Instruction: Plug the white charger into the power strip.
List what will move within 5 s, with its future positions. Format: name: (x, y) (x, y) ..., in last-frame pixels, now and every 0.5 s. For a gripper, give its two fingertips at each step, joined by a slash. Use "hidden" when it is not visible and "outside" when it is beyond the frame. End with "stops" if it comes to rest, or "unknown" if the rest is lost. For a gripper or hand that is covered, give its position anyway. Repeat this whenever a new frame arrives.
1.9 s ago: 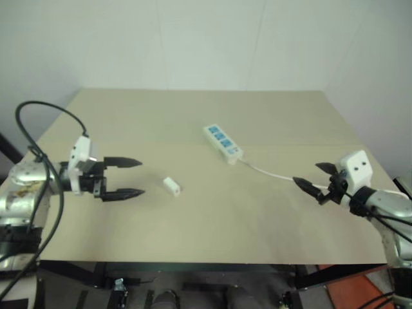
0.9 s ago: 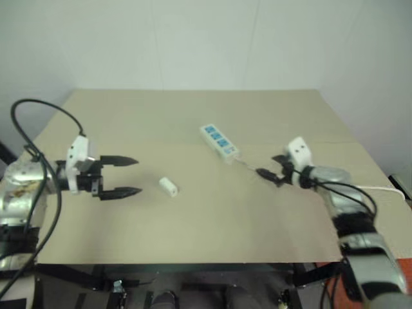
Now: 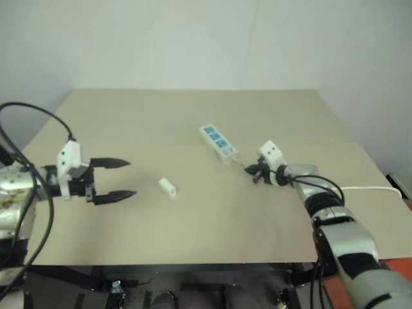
white and blue power strip: (218, 144) (231, 162) (235, 167) stops
left gripper: (131, 164)/(137, 192) (142, 157)/(146, 185) (143, 156)/(146, 185) (141, 157)/(145, 186) (146, 153)/(150, 181) (178, 148)/(170, 176) (195, 165)/(176, 188) (192, 181)/(172, 198) (189, 184)/(170, 196) (188, 185)/(169, 194) (184, 187)/(176, 192)
right gripper: (248, 167)/(244, 169) (263, 189)/(255, 195) (262, 176)/(244, 188) (255, 176)/(235, 186) (252, 176)/(233, 183) (251, 176)/(233, 182) (251, 176)/(233, 182) (252, 176)/(233, 183) stops

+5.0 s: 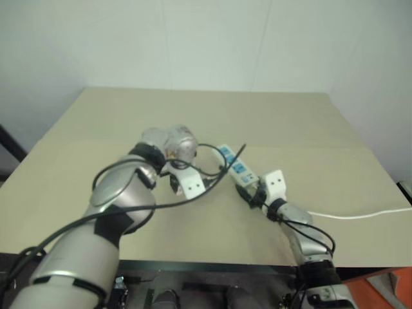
white charger: (178, 187) (212, 157) (208, 169) (204, 182) (207, 191) (210, 195) (209, 196) (204, 199) (206, 202) stops
white and blue power strip: (236, 167) (233, 173) (207, 188) (198, 198) (197, 203) stops
left gripper: (184, 187)/(176, 192) (218, 154)/(211, 162) (213, 159)/(212, 168) (209, 171)/(208, 180) (212, 180)/(211, 189) (215, 185)/(214, 193) (214, 187)/(213, 196) (207, 191)/(207, 201) (203, 197)/(203, 210) (203, 195)/(201, 215) (202, 191)/(199, 216)
right gripper: (254, 178)/(236, 184) (254, 179)/(237, 191) (233, 184)/(223, 203) (225, 188)/(218, 211) (224, 191)/(218, 215) (223, 192)/(218, 216) stops

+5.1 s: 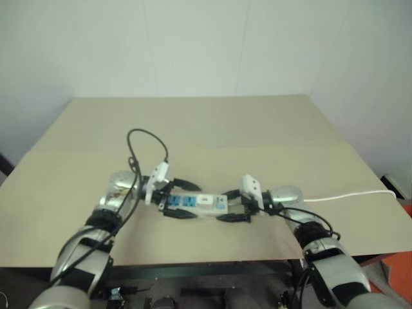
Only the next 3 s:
left gripper: (202, 190)/(198, 216) (205, 191)/(203, 212) (207, 192)/(207, 208) (209, 193)/(210, 205) (209, 193)/(210, 205) (208, 193)/(209, 207) (203, 193)/(205, 217)

